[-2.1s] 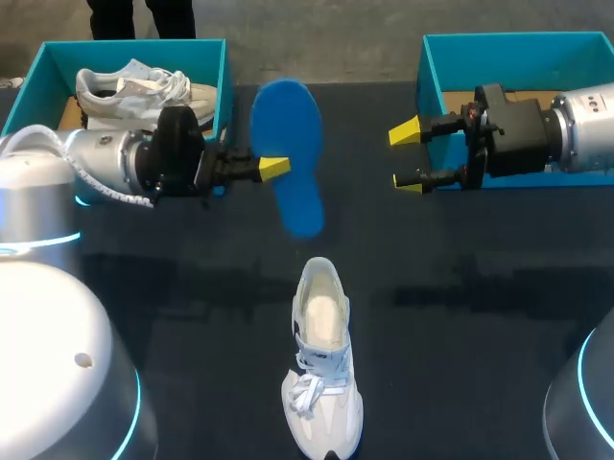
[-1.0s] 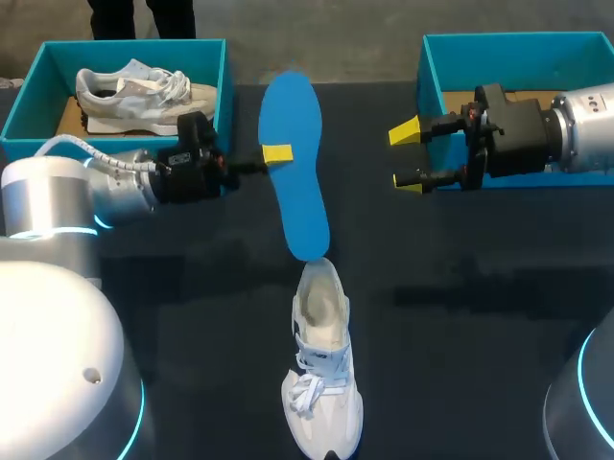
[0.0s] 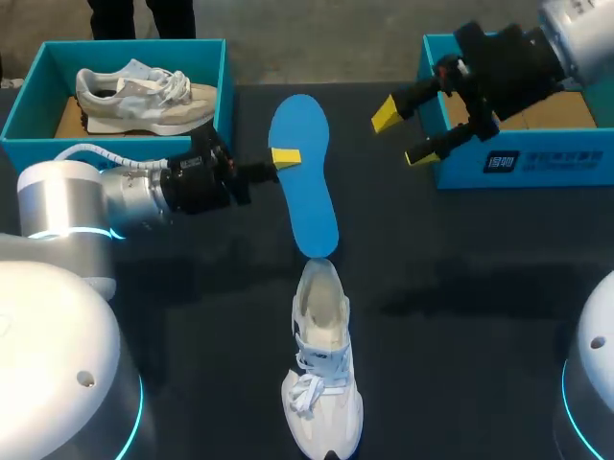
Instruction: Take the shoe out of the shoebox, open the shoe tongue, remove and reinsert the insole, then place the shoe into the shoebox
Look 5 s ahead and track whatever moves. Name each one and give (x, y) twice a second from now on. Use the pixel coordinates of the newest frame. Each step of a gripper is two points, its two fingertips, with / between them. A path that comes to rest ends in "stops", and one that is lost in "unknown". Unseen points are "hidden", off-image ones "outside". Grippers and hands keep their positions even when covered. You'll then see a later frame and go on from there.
blue and black insole: (303, 171) (306, 173) (308, 174) (308, 174) (309, 174) (309, 174) (309, 174) (309, 174) (309, 174) (304, 166) (296, 151)
robot's right gripper: (376, 130)/(405, 158) (334, 121)/(384, 141) (295, 126)/(358, 132) (277, 133)/(346, 134) (254, 149)/(322, 144) (257, 139)/(327, 143) (303, 131)/(366, 144) (334, 128)/(383, 152) (349, 132)/(379, 165) (364, 145)/(372, 182) (371, 151)/(368, 191)

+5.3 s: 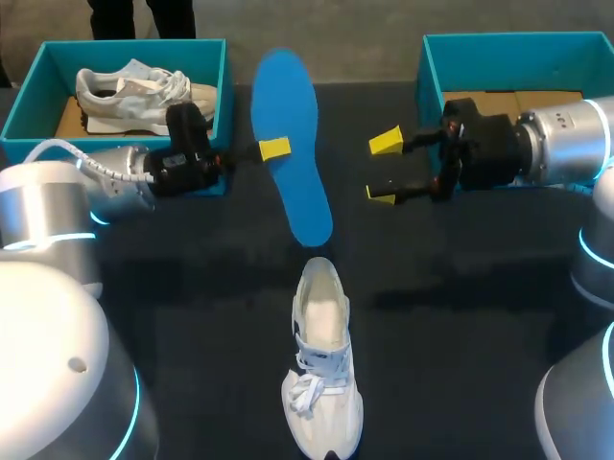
blue and black insole: (291, 143) (299, 141) (304, 142) (301, 158) (300, 169) (303, 175) (305, 177) (304, 176) (303, 174) (304, 174) (308, 176)
robot's left gripper: (289, 144)/(288, 144) (296, 141)/(296, 142) (307, 156)/(307, 159) (299, 161)/(299, 165) (292, 164)/(292, 167) (294, 169)/(294, 171) (300, 176)/(300, 178) (299, 172)/(298, 173) (298, 169)/(298, 170) stops
robot's right gripper: (370, 151)/(368, 190) (370, 151)/(368, 190) (370, 150)/(367, 190) (370, 150)/(368, 190) (369, 150)/(367, 189) (370, 150)/(367, 189) (370, 150)/(367, 190) (366, 160)/(364, 195) (346, 168)/(345, 200) (341, 169)/(340, 201) (336, 175)/(337, 206)

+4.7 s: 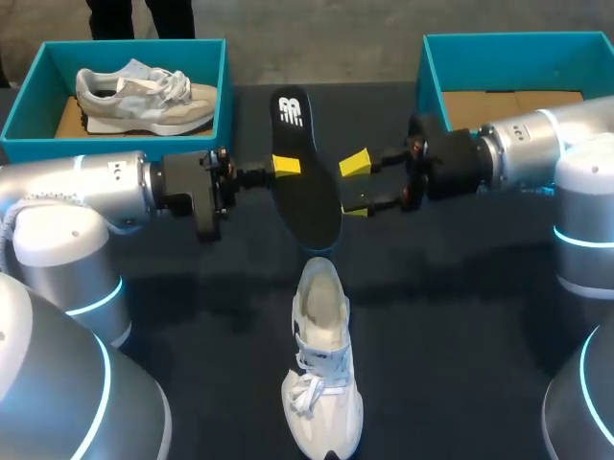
blue and black insole: (304, 174) (311, 177) (315, 177) (315, 177) (316, 177) (317, 180) (321, 182) (325, 185) (333, 187) (341, 191) (341, 201)
robot's left gripper: (299, 168)/(299, 170) (305, 168)/(305, 170) (310, 169)/(309, 171) (309, 169)/(309, 171) (310, 170)/(310, 172) (313, 172)/(312, 177) (291, 175)/(284, 206) (273, 176)/(264, 211) (276, 174)/(262, 220) (265, 188)/(244, 240) (260, 192)/(234, 244)
robot's right gripper: (340, 172)/(341, 205) (334, 176)/(334, 206) (326, 181)/(327, 202) (322, 184)/(322, 196) (321, 187)/(321, 195) (321, 191)/(321, 192) (326, 193)/(326, 194) (329, 198)/(329, 199) (340, 200)/(340, 201) (348, 205)/(348, 206) (347, 219)/(347, 220)

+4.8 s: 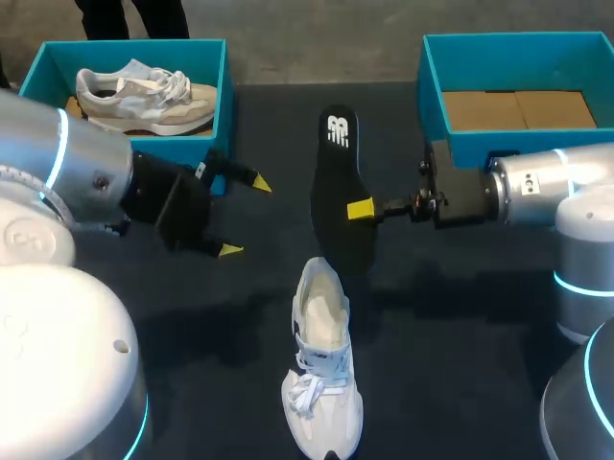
blue and black insole: (342, 195) (340, 209) (336, 214) (332, 218) (319, 219) (316, 223) (316, 225) (317, 227) (318, 230) (318, 233) (320, 238)
robot's left gripper: (264, 191)/(240, 243) (259, 193)/(231, 244) (263, 199)/(230, 246) (259, 226)/(230, 272) (262, 228)/(234, 273) (264, 239)/(235, 282) (275, 248)/(246, 288) (283, 255)/(255, 293) (282, 260)/(256, 299) (284, 262)/(259, 301) (288, 262)/(264, 301)
robot's right gripper: (348, 214)/(348, 214) (345, 229)/(345, 230) (342, 229)/(342, 229) (336, 245)/(336, 245) (324, 246)/(324, 245) (319, 253)/(319, 252) (317, 253)/(317, 253) (320, 257)/(321, 256) (322, 259)/(322, 259) (323, 262)/(324, 261) (325, 269)/(325, 268)

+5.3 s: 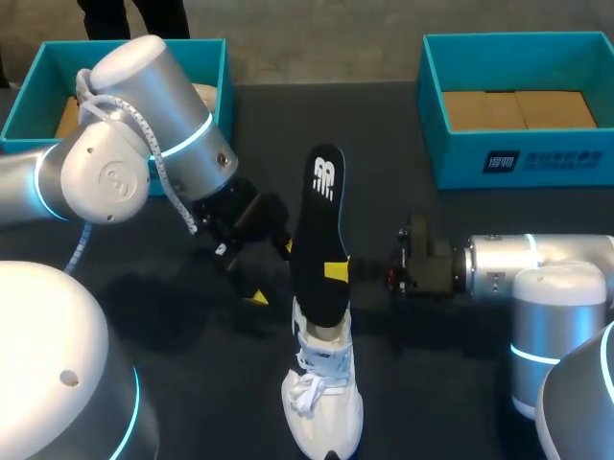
blue and black insole: (320, 240) (320, 243) (320, 248) (321, 259) (321, 269) (320, 271) (322, 272) (324, 280) (322, 282) (318, 280) (316, 278)
robot's left gripper: (288, 263)/(264, 302) (288, 265)/(265, 304) (288, 267)/(265, 307) (288, 271)/(266, 311) stops
robot's right gripper: (325, 270)/(325, 269) (324, 272)/(324, 272) (323, 278)/(324, 277) (323, 289)/(324, 289) (323, 303)/(323, 302) (322, 303)/(323, 303) (324, 302)/(324, 302) (326, 312)/(326, 312) (324, 315)/(324, 314) (322, 314)/(323, 311) (315, 308)/(318, 303)

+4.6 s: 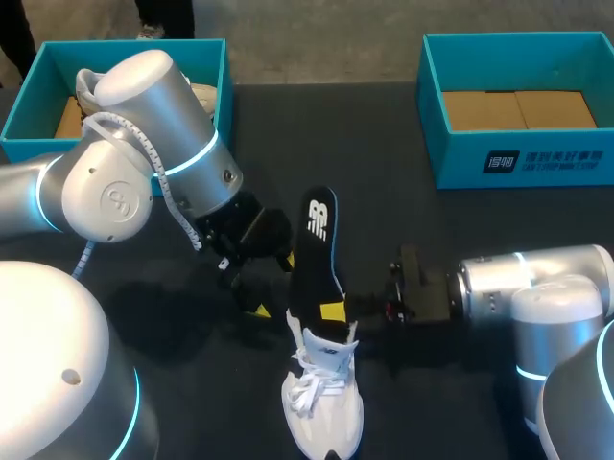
blue and black insole: (318, 280) (316, 278) (316, 278) (314, 281) (315, 289) (316, 298) (319, 305) stops
robot's right gripper: (321, 313)/(322, 309) (314, 307)/(317, 302) (308, 295)/(311, 290) (308, 289)/(309, 288) (309, 297)/(309, 297) (311, 309)/(311, 308) (315, 314)/(315, 313) (312, 317)/(313, 315) (307, 307)/(309, 302) (302, 292)/(304, 288) (305, 287)/(305, 287)

